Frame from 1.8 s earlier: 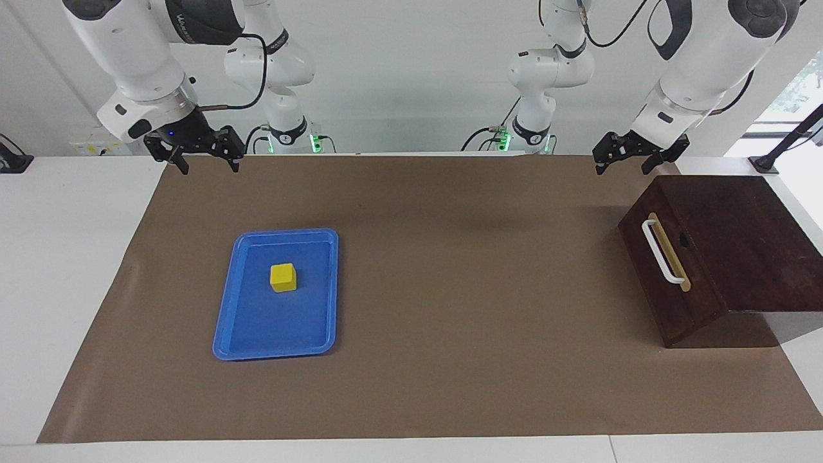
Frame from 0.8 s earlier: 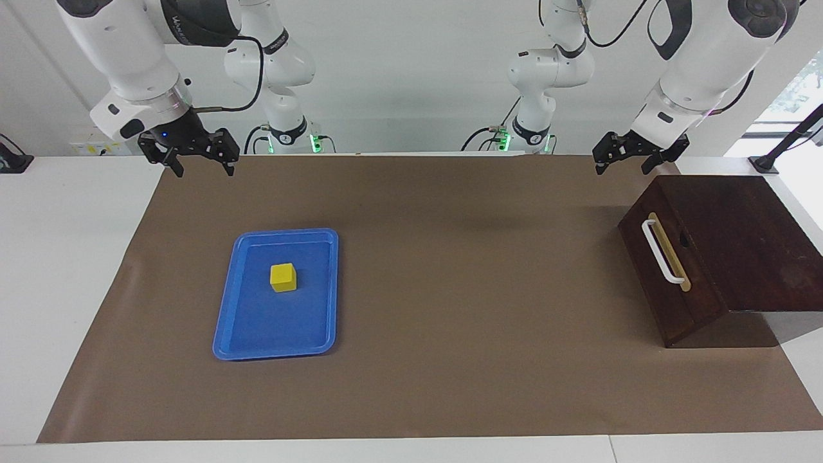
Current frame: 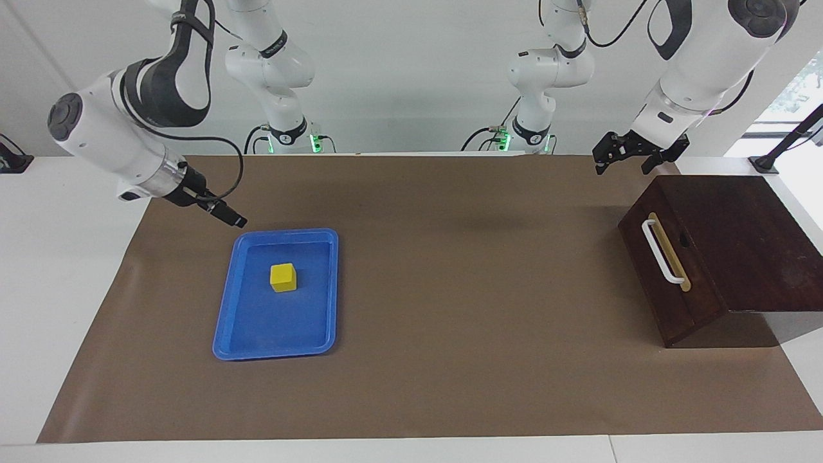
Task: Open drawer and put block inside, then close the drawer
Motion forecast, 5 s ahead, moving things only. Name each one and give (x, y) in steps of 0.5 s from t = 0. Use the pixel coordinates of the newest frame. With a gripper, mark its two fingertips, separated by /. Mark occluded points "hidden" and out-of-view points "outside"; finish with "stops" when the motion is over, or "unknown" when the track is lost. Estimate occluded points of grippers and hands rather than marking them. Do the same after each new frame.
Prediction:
yellow block: (283, 277) (283, 277) (283, 277) (283, 277) (283, 277) (283, 277) (285, 277) (285, 277) (285, 276) (301, 266) (348, 246)
wooden drawer with white handle: (712, 255) (712, 255) (712, 255) (712, 255) (712, 255) (681, 255) (659, 255) stops
robot's left gripper: (601, 171)/(644, 170) (606, 184)/(649, 181) (613, 222)/(656, 216) (620, 254)/(659, 244) (624, 267)/(663, 258) (592, 269)/(632, 264) (564, 267)/(603, 262) (569, 259)/(609, 252) (574, 249)/(607, 230) (572, 252)/(586, 223) (557, 248)/(548, 214)
robot's right gripper: (221, 206)/(243, 224) (250, 227)/(258, 254) (263, 247)/(267, 277) (265, 255)/(268, 285) (272, 261)/(275, 291) (274, 262)/(277, 291) (280, 268)/(283, 287) (282, 270)/(284, 287) (280, 271)/(282, 288) (292, 258)/(295, 276) (347, 235)/(350, 256)

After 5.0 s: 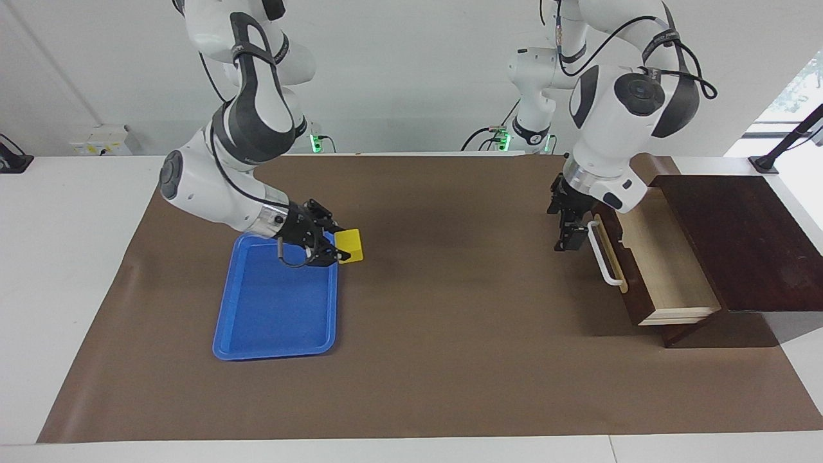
yellow block: (348, 246) (401, 225) (411, 223) (411, 223) (411, 223) (421, 223) (481, 223) (540, 223) (593, 228) (638, 234) (640, 236)
robot's left gripper: (557, 248)/(548, 214) (483, 230)/(475, 198) (449, 244)/(436, 212) (424, 236)/(414, 205) (423, 237)/(413, 212) (423, 237)/(416, 218) (435, 238)/(428, 220) (576, 234)/(564, 213) (680, 233)/(667, 213) (648, 248)/(638, 230) (661, 248)/(645, 218)
robot's right gripper: (347, 235)/(350, 256) (395, 216)/(400, 237) (405, 213)/(410, 233) (406, 214)/(411, 233) (406, 213)/(412, 233) (407, 212)/(412, 232) (397, 206)/(405, 240) (397, 205)/(404, 240) (370, 215)/(376, 249) (304, 214)/(328, 236) (223, 204)/(263, 209)

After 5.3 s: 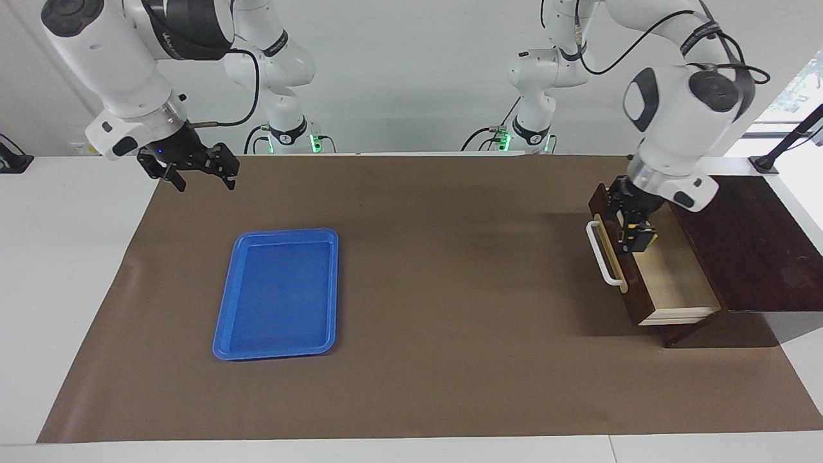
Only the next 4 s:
yellow block: (642, 237) (642, 237) (660, 237) hidden hidden hidden hidden hidden hidden
wooden drawer with white handle: (656, 255) (656, 255) (679, 255) (712, 255) stops
robot's left gripper: (625, 251)/(612, 218) (618, 267)/(606, 234) (651, 266)/(633, 234) (683, 263)/(663, 231) (658, 237)/(658, 205) (625, 195)/(655, 179) (611, 187)/(651, 182) (605, 187)/(646, 185) (601, 188)/(642, 187)
robot's right gripper: (185, 188)/(231, 187) (164, 165)/(213, 163) stops

